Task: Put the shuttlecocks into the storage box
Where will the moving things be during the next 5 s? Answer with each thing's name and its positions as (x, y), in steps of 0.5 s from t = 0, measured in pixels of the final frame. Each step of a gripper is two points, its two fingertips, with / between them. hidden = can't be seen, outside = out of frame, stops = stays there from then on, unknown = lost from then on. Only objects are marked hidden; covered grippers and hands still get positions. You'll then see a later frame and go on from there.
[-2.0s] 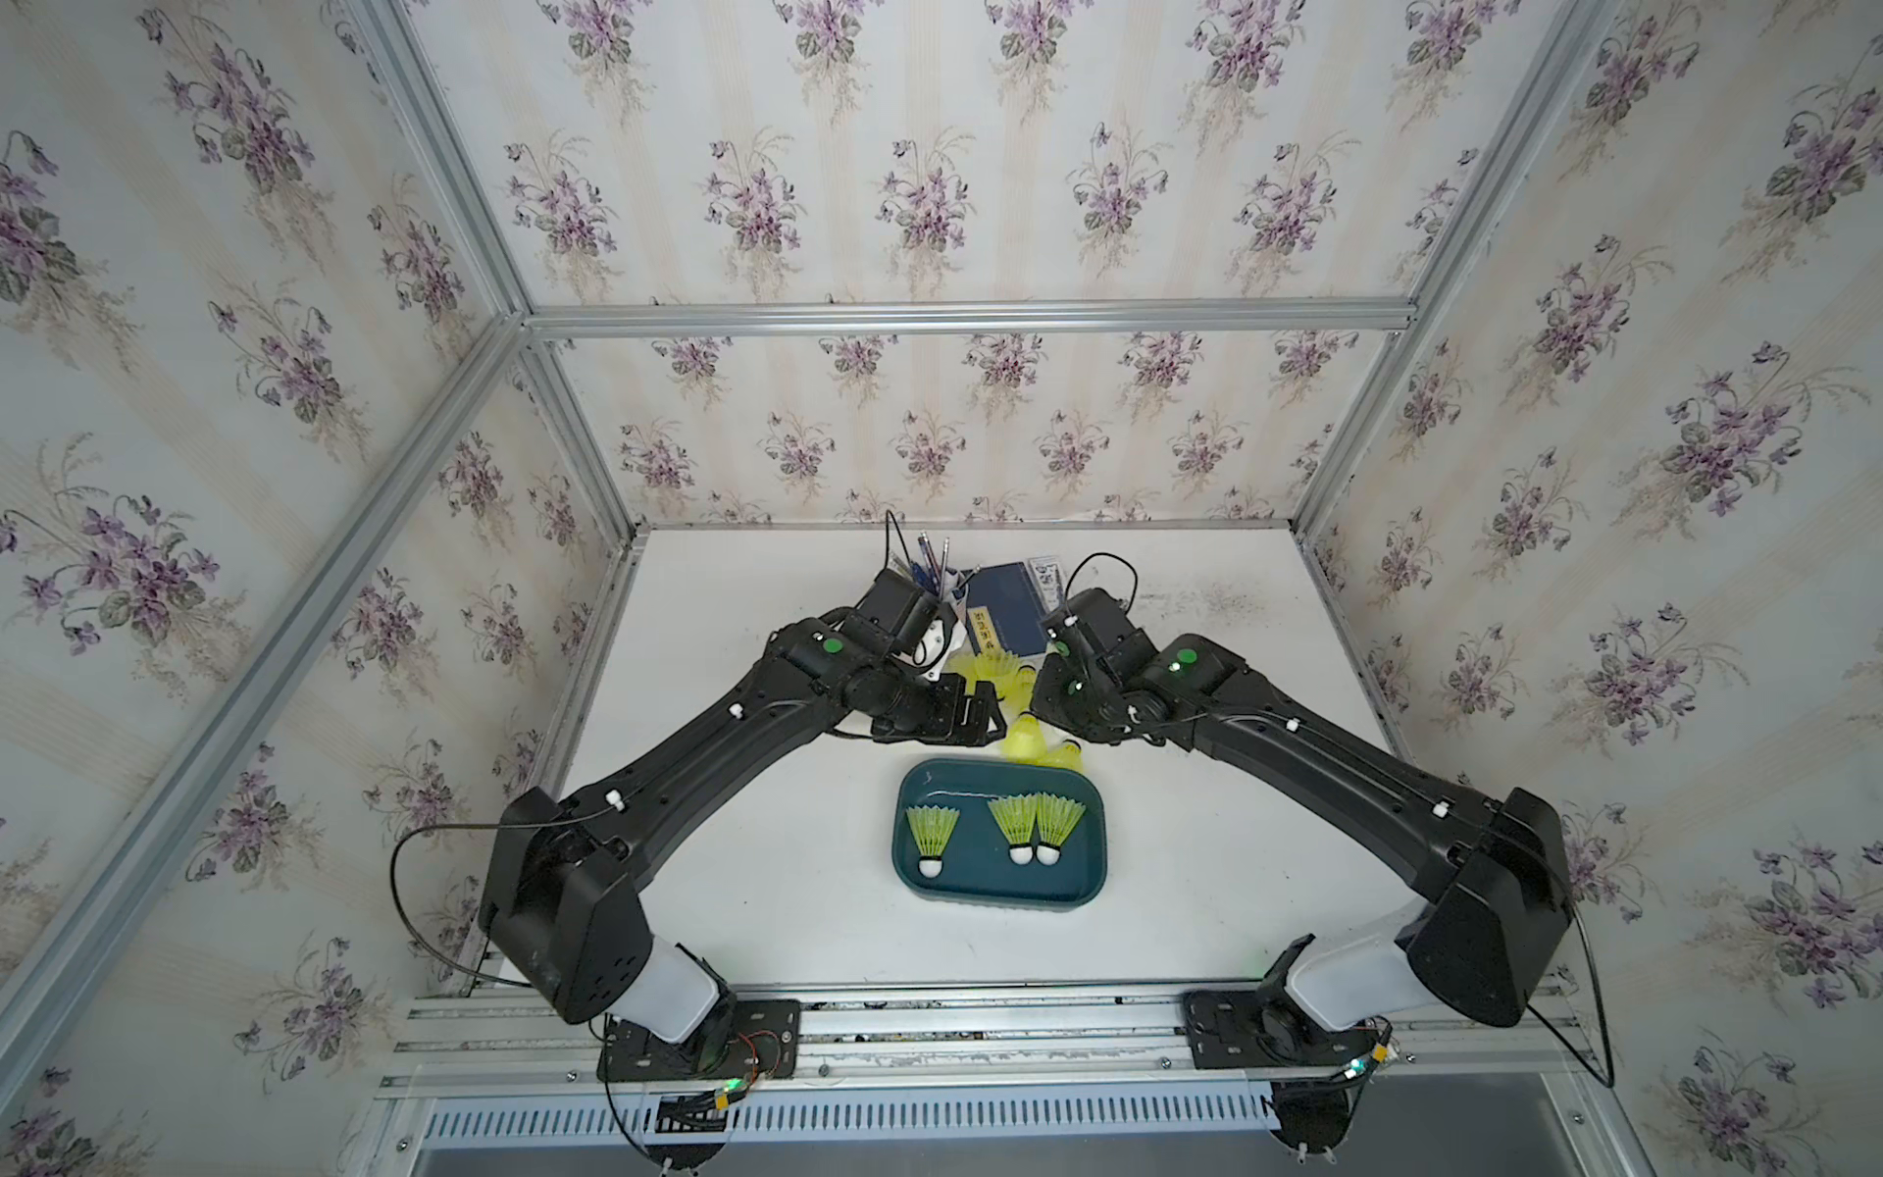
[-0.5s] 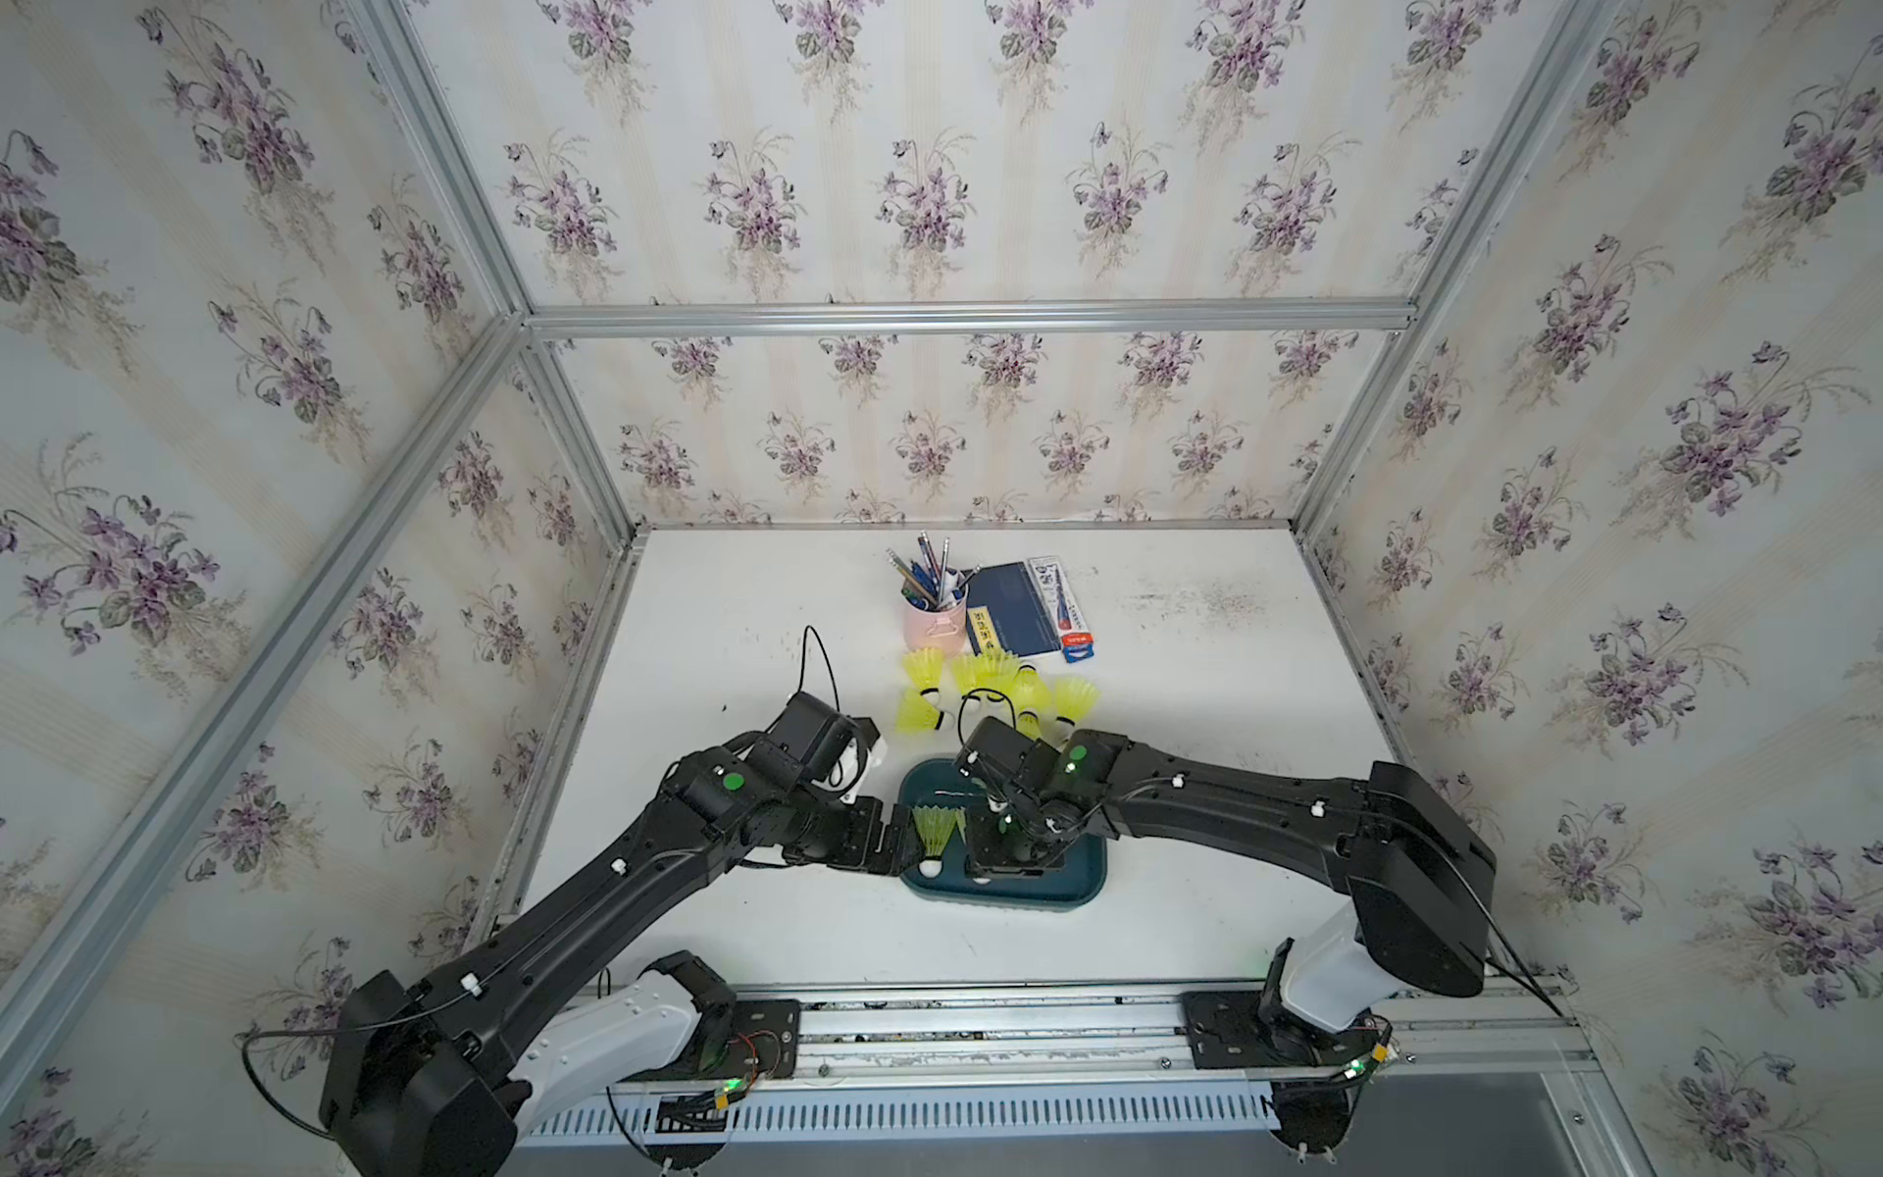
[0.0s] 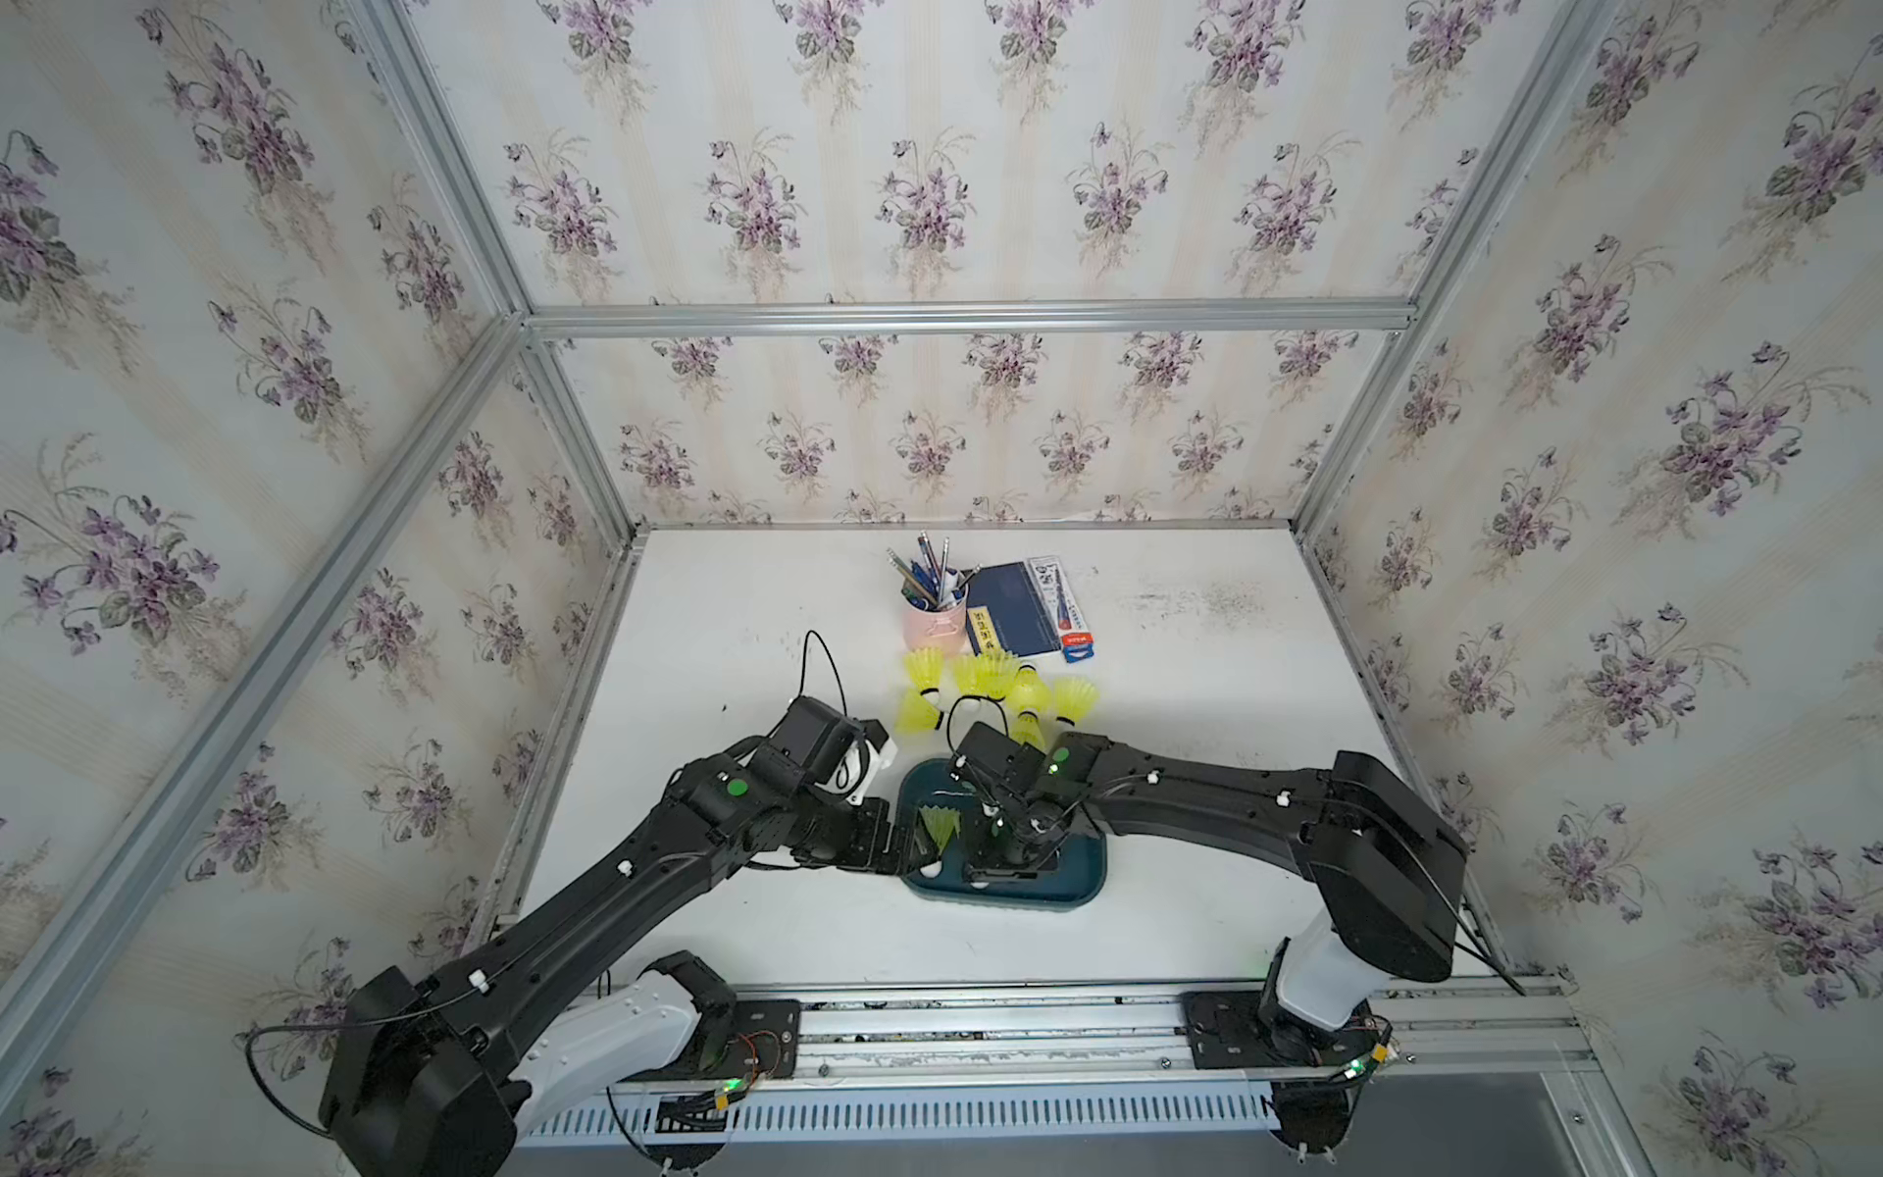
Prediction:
robot's left gripper: (870, 852)/(936, 856) (874, 849)/(940, 852) (875, 849)/(940, 853) (875, 849)/(941, 853) (876, 832)/(942, 835) (876, 775)/(949, 763) (887, 757)/(955, 716) (912, 741)/(959, 693) (929, 735)/(958, 693) (938, 739)/(957, 706) (938, 738)/(952, 715)
robot's right gripper: (969, 876)/(986, 876) (972, 877)/(989, 877) (966, 878)/(992, 878) (960, 874)/(995, 875) (952, 851)/(998, 852) (973, 733)/(1020, 743) (995, 681)/(1061, 701) stops

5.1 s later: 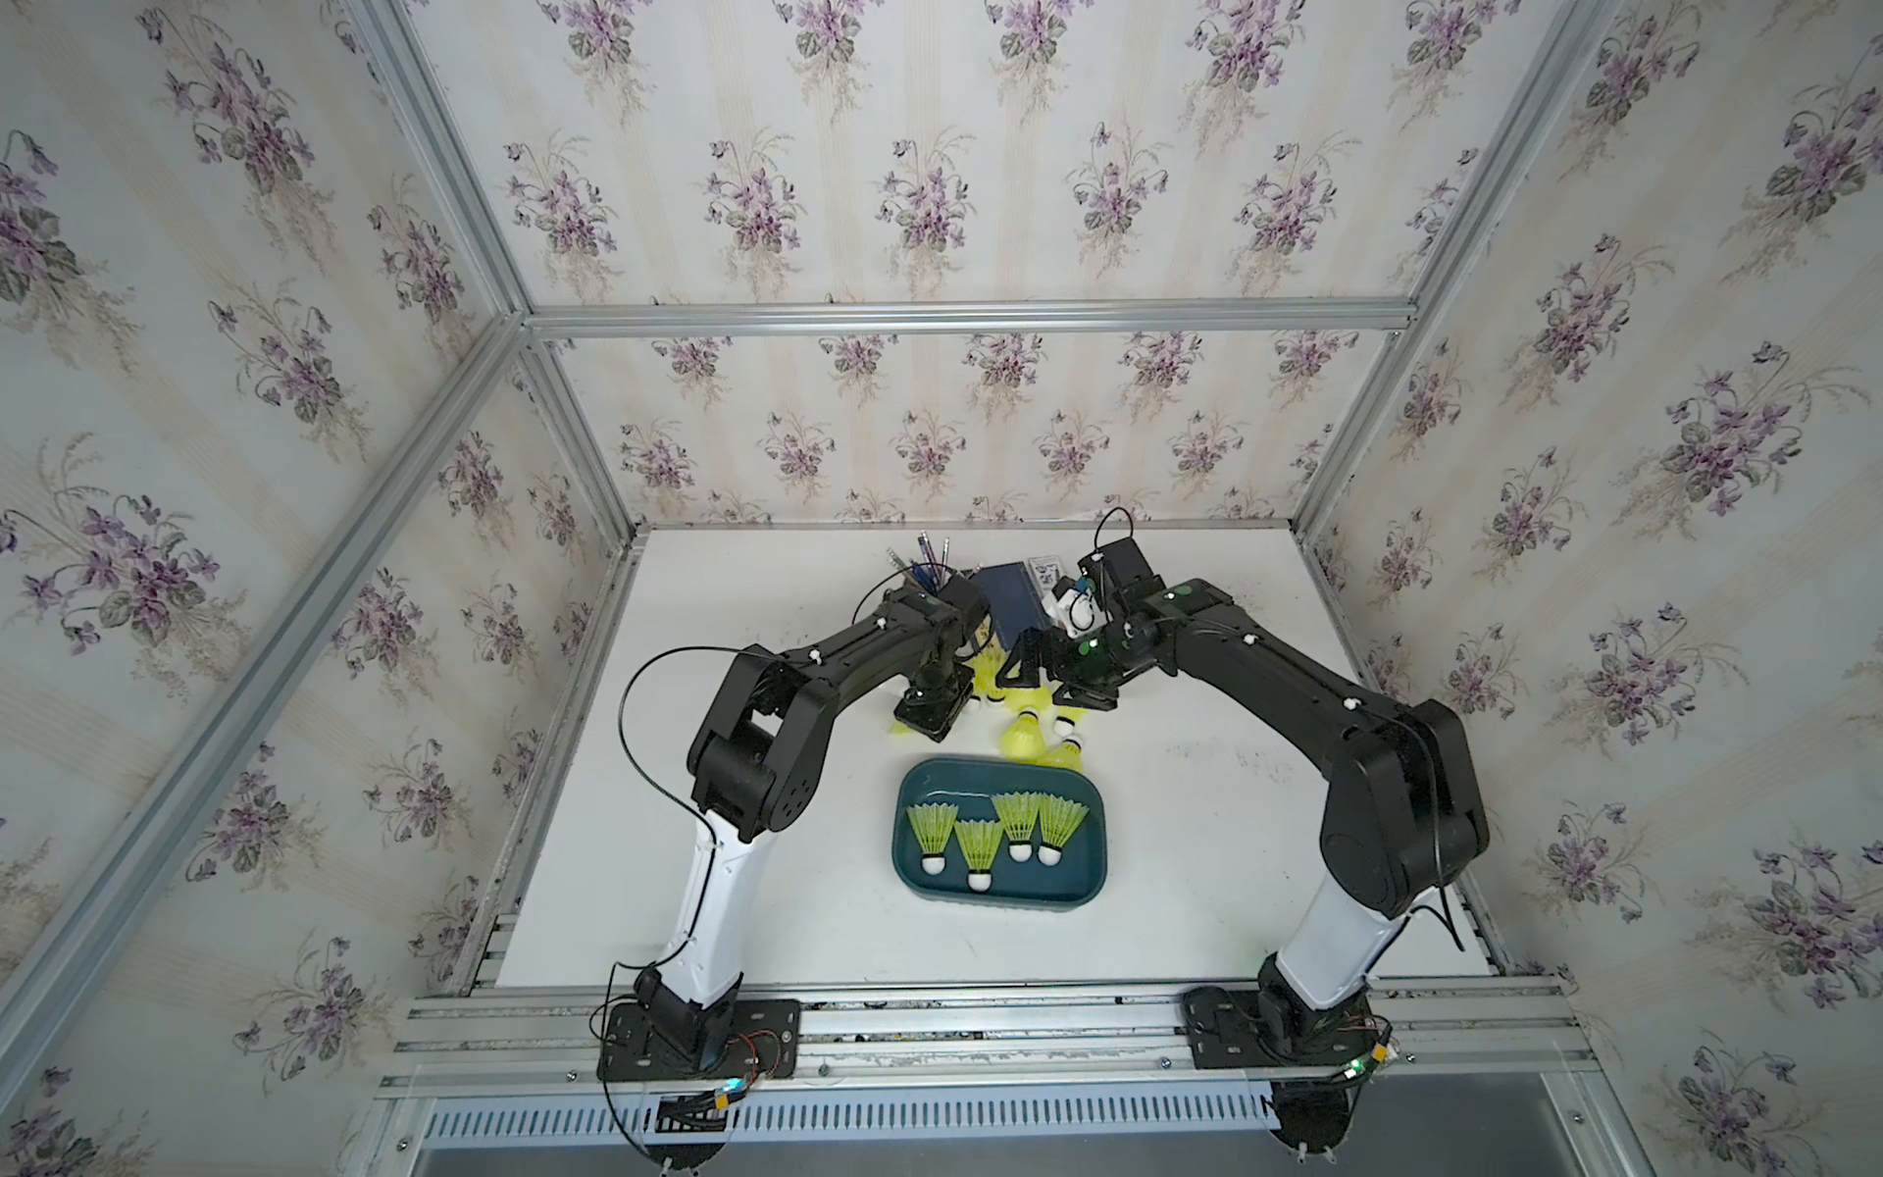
yellow shuttlecock: (918, 712) (915, 715) hidden hidden hidden hidden hidden hidden (1039, 859) stops
robot's left gripper: (937, 740)/(950, 718) (929, 742)/(940, 727) (909, 734)/(923, 719) (912, 729)/(933, 719) (971, 810)/(994, 809) (1021, 850)/(1044, 853) (1028, 861)/(1051, 864) (1028, 864)/(1051, 867) (1021, 869)/(1057, 874) (1014, 864)/(1060, 871) (991, 842)/(1072, 858)
robot's right gripper: (999, 682)/(1052, 699) (1000, 686)/(1053, 704) (993, 692)/(1044, 709) (991, 717)/(1046, 734) (1054, 793)/(1114, 813) (1076, 835)/(1136, 855) (1081, 854)/(1141, 874) (1075, 855)/(1135, 875) (1072, 853)/(1132, 873) (1070, 846)/(1130, 865) (1070, 819)/(1131, 838)

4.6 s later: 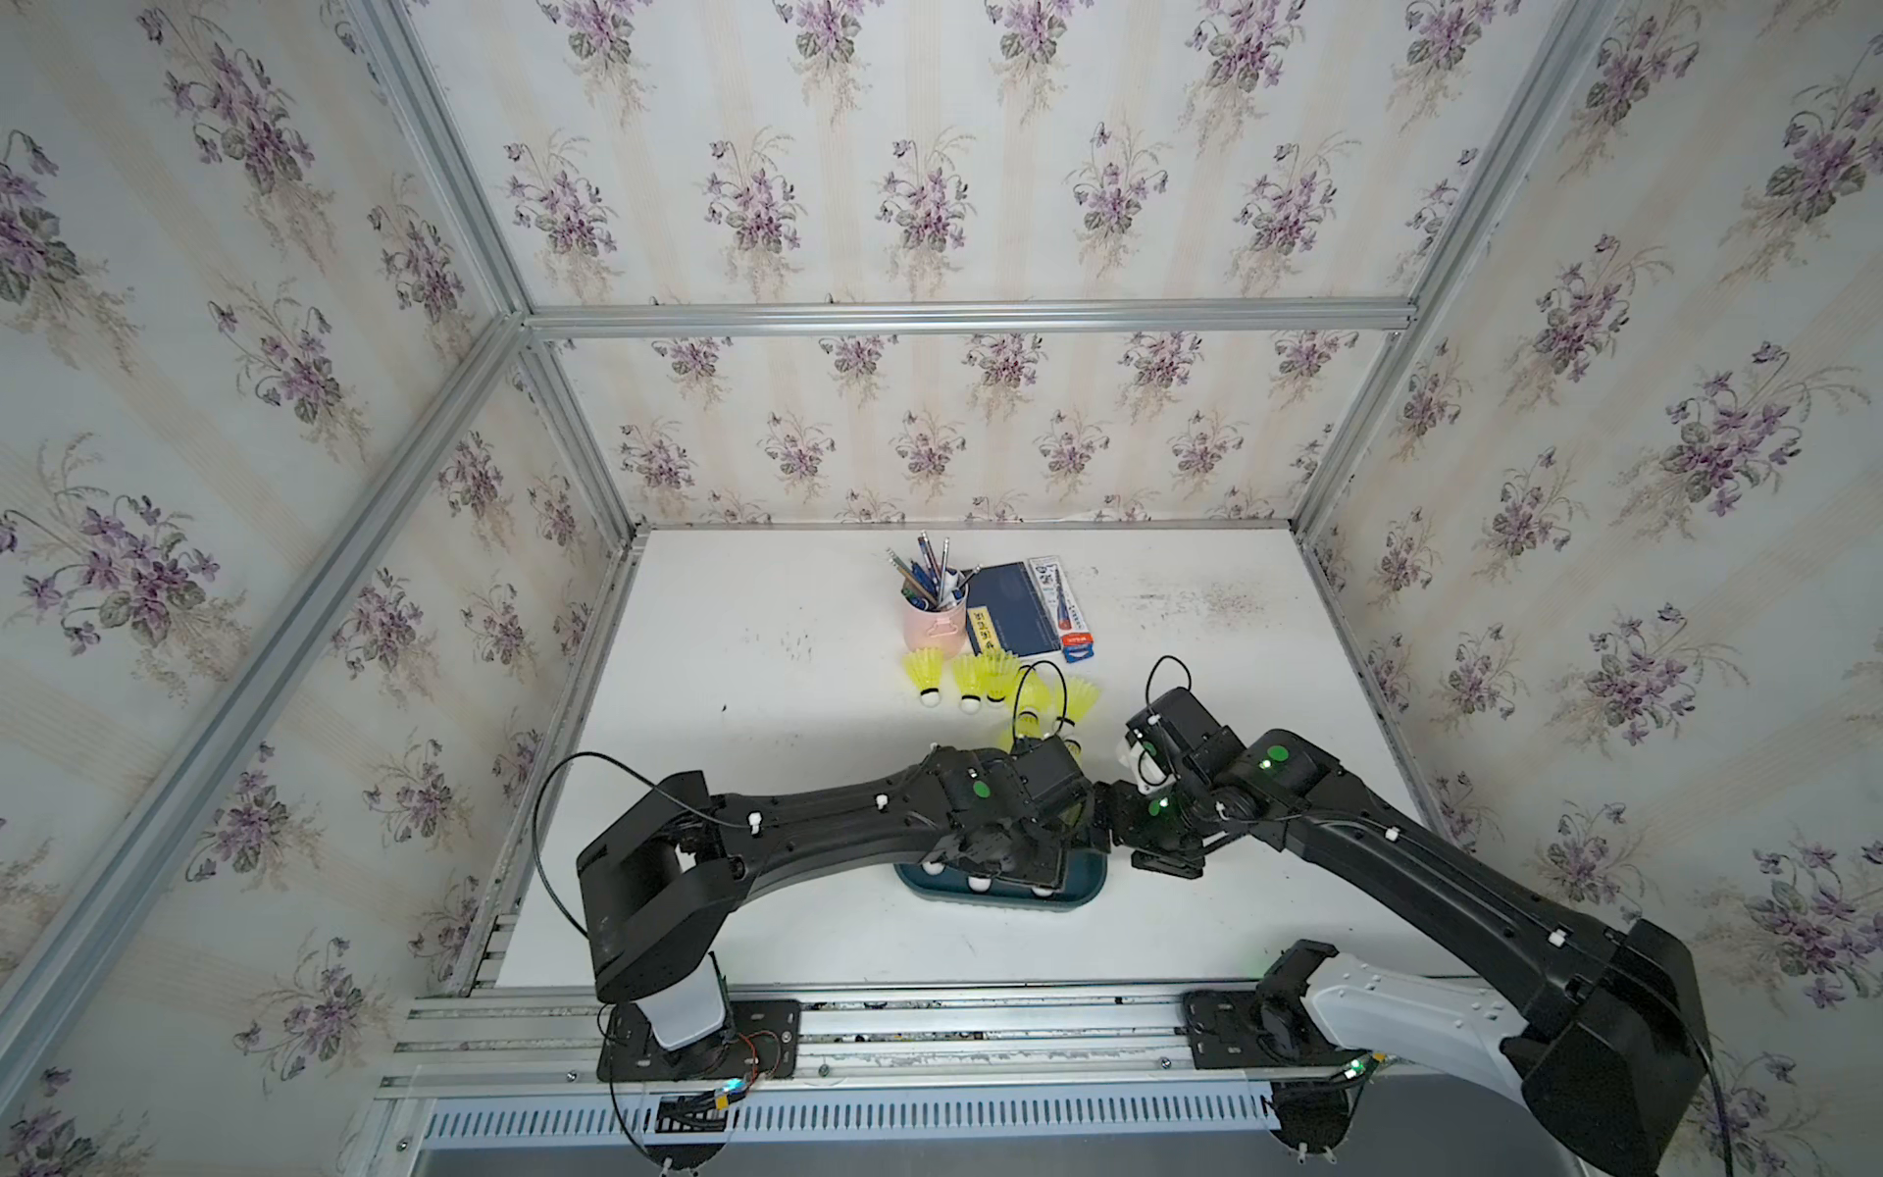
robot's left gripper: (1007, 862)/(1061, 870) (990, 828)/(1073, 843) (954, 754)/(1033, 759) (960, 731)/(1032, 728) (974, 724)/(1042, 720) (983, 721)/(1047, 714) (984, 722)/(1046, 714) (983, 718)/(1046, 711) (971, 721)/(1036, 717) (937, 746)/(1004, 744) (878, 820)/(947, 824)
robot's right gripper: (1070, 843)/(1130, 861) (1068, 806)/(1124, 823) (1075, 732)/(1115, 750) (1055, 708)/(1087, 720) (1054, 716)/(1084, 725) (1053, 723)/(1079, 731) (1056, 725)/(1074, 731) (1066, 715)/(1083, 720) (1077, 700)/(1094, 706) (1040, 746)/(1058, 750) (987, 830)/(1007, 831)

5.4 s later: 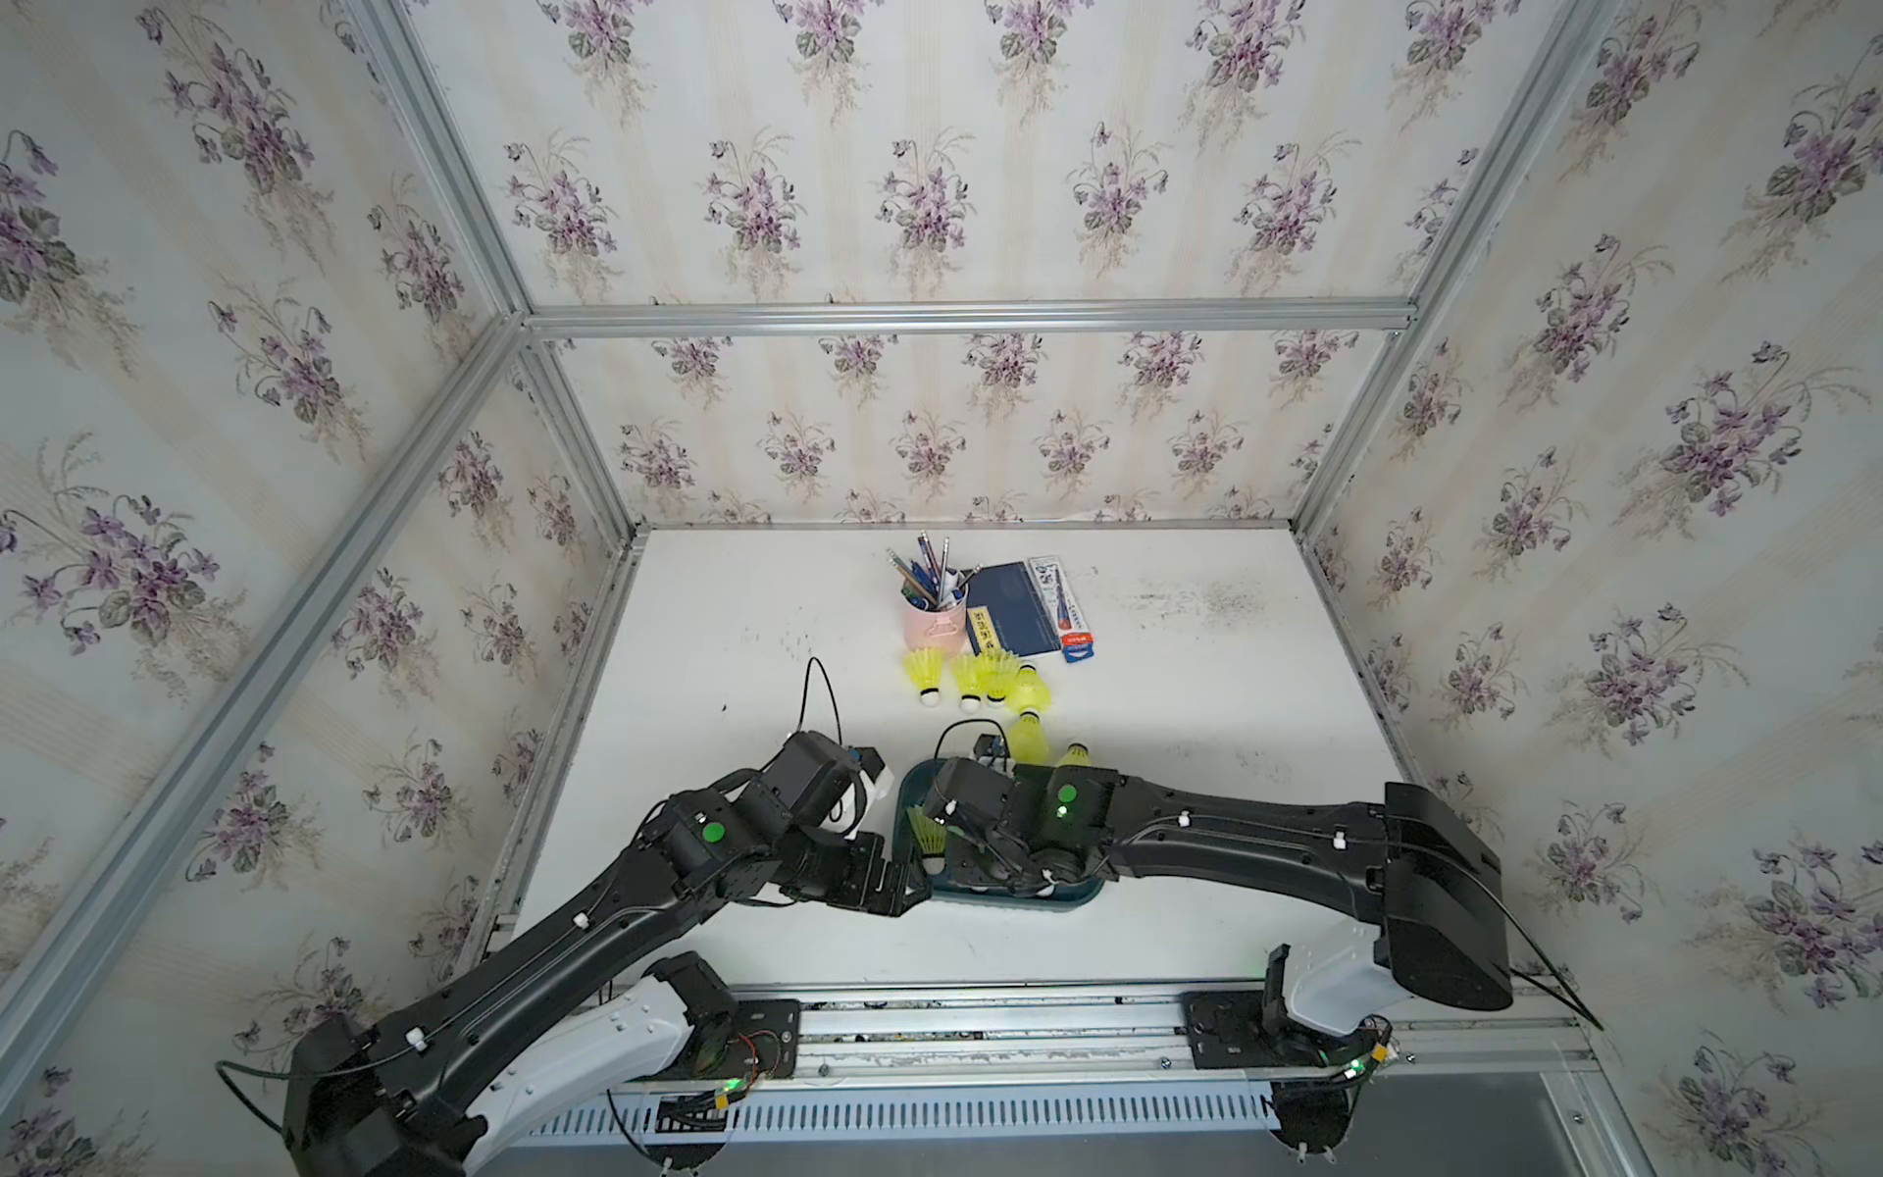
robot's left gripper: (862, 883)/(931, 892) (862, 895)/(929, 906) (867, 886)/(934, 899) (865, 889)/(932, 901) (867, 888)/(934, 901) (871, 871)/(938, 883) (898, 812)/(968, 819) (909, 764)/(977, 763) (885, 743)/(945, 734) (898, 712)/(939, 705) (914, 701)/(945, 695)
robot's right gripper: (954, 860)/(974, 860) (943, 862)/(964, 863) (945, 867)/(965, 868) (937, 872)/(972, 873) (934, 865)/(974, 866) (936, 840)/(978, 842) (994, 751)/(1031, 759) (1022, 716)/(1054, 723) (982, 698)/(1018, 704) (968, 665)/(1026, 684) (976, 659)/(1027, 682)

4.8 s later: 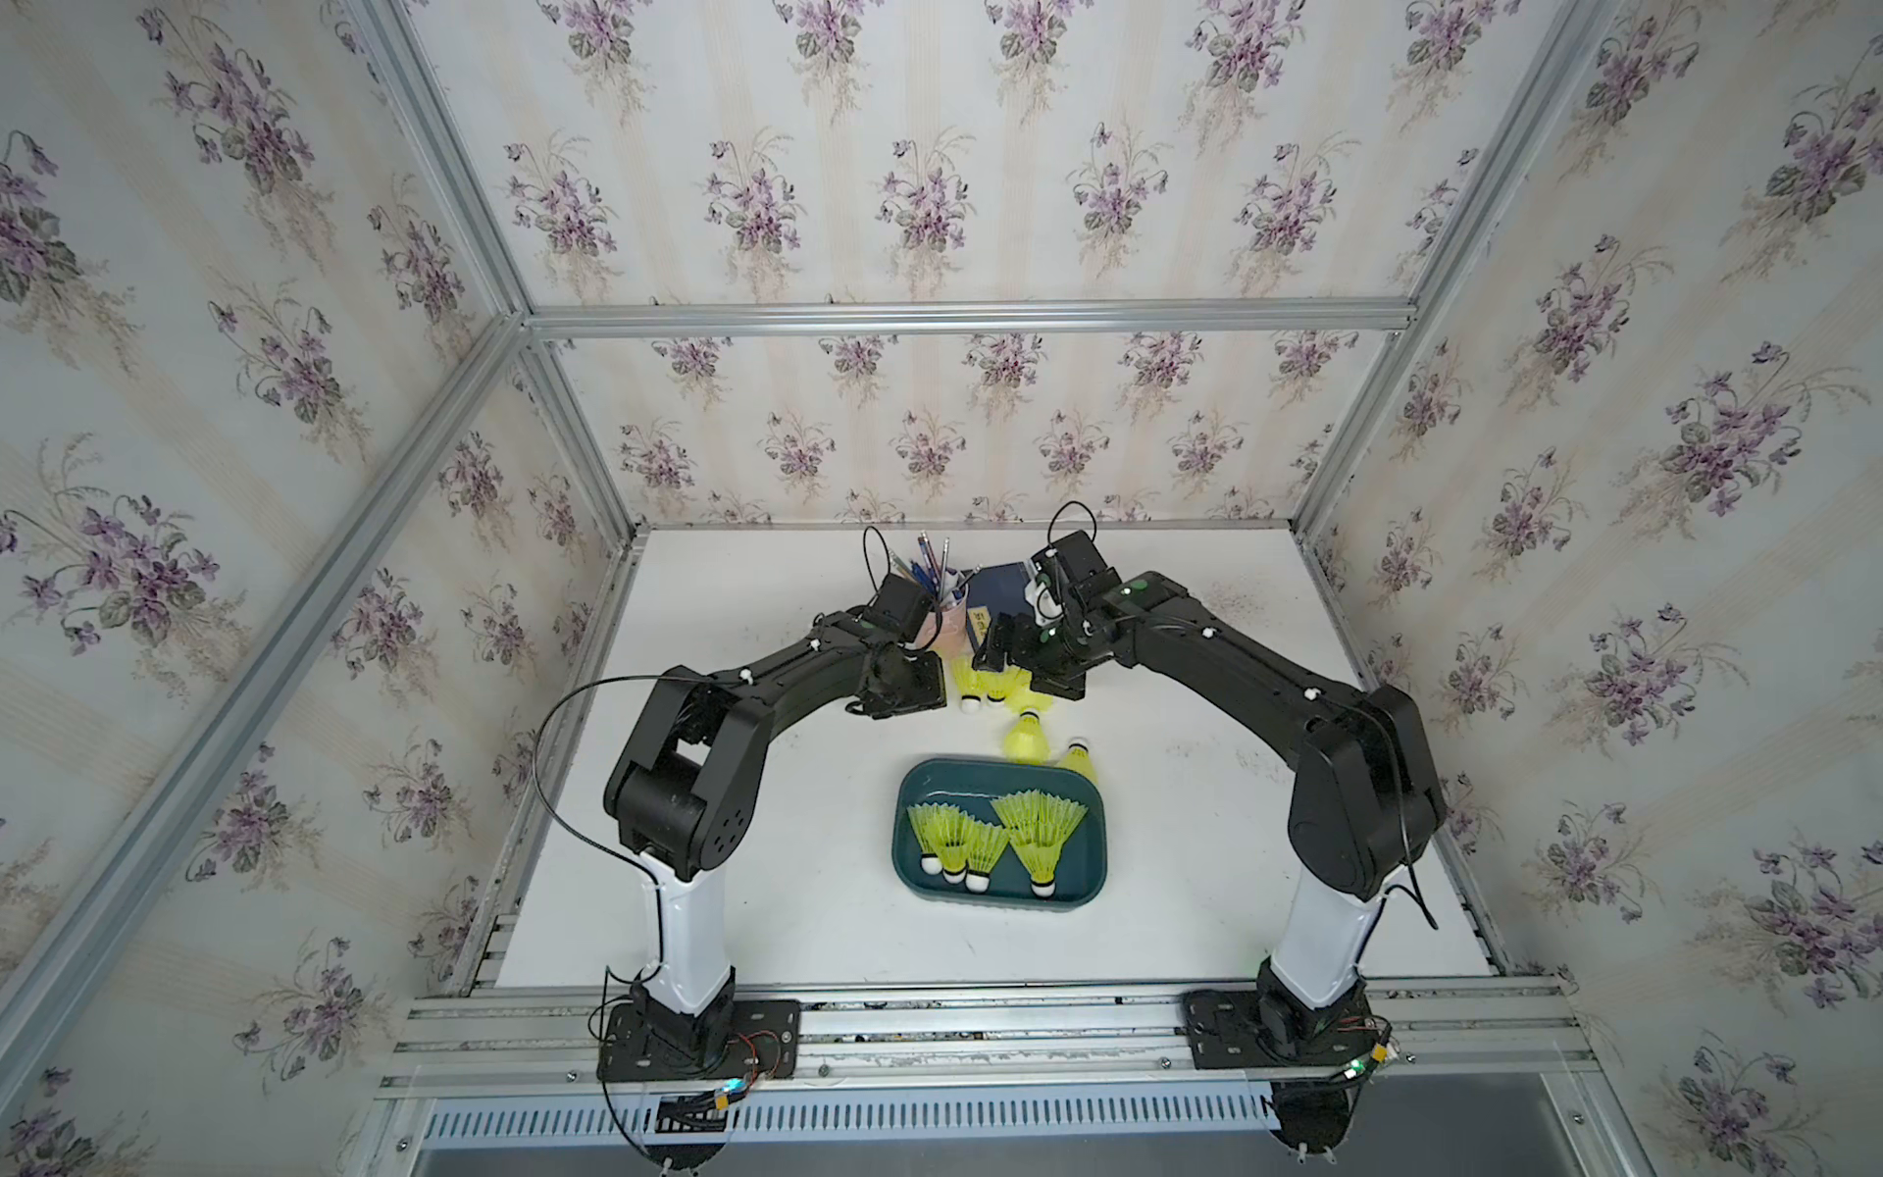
robot's left gripper: (906, 705)/(943, 698) (916, 702)/(944, 696) (918, 704)/(936, 701) (914, 714)/(932, 712) (918, 724)/(937, 722) (972, 786)/(992, 786) (1009, 821)/(1030, 820) (1023, 828)/(1045, 827) (1027, 827)/(1051, 826) (1018, 829)/(1055, 826) (994, 830)/(1044, 828)
robot's right gripper: (975, 663)/(1029, 685) (984, 654)/(1034, 679) (986, 654)/(1035, 679) (981, 664)/(1028, 685) (980, 706)/(1028, 720) (1036, 780)/(1086, 793) (1059, 838)/(1121, 852) stops

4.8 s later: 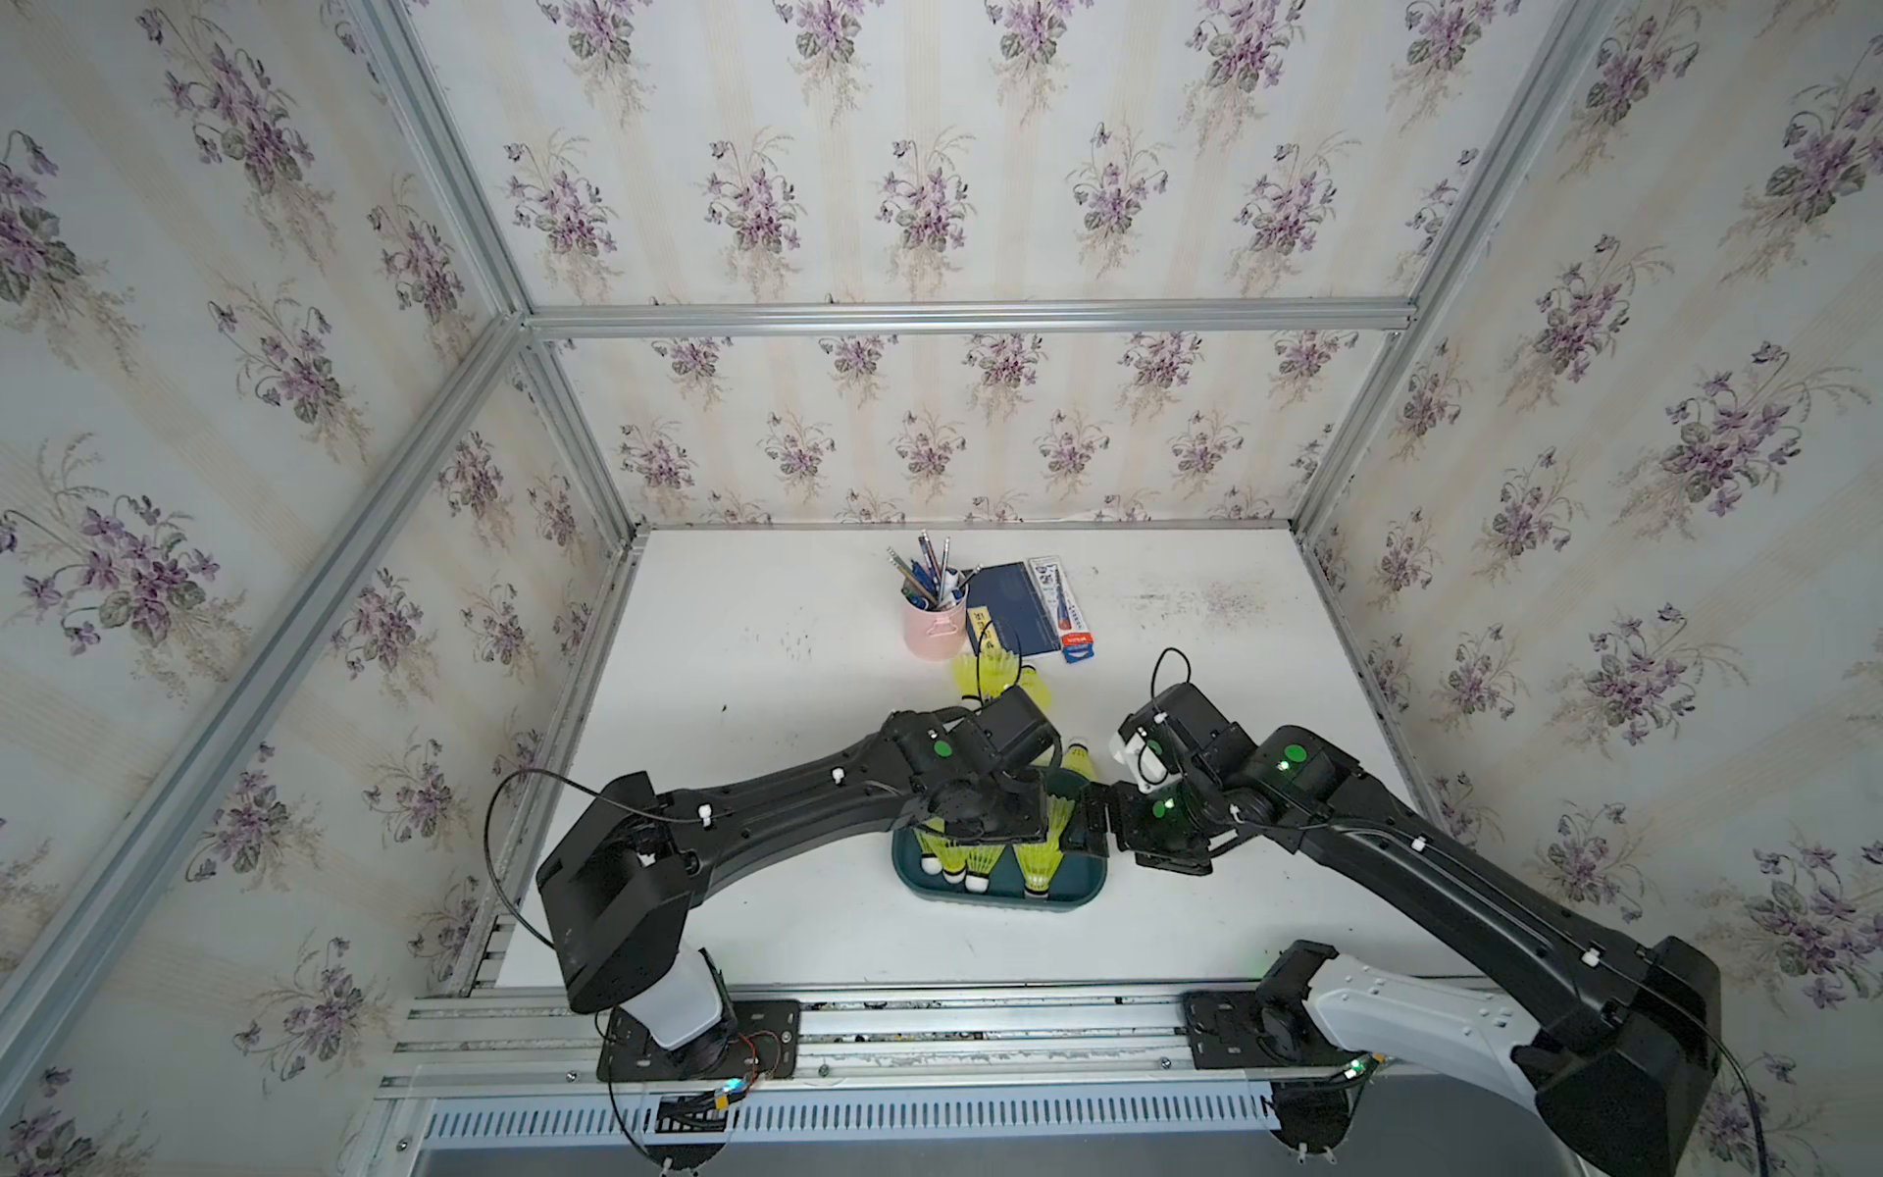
robot's left gripper: (1005, 828)/(1047, 826) (986, 821)/(1054, 818) (961, 794)/(1038, 793) (926, 763)/(1001, 756) (916, 745)/(986, 736) (927, 720)/(984, 712) (945, 704)/(981, 700) (953, 708)/(984, 705) (961, 705)/(981, 704) (956, 711)/(975, 710) (947, 729)/(966, 728)
robot's right gripper: (1063, 844)/(1134, 858) (1064, 831)/(1135, 846) (1064, 795)/(1129, 812) (1054, 739)/(1110, 754) (1050, 713)/(1097, 725) (1010, 697)/(1062, 709) stops

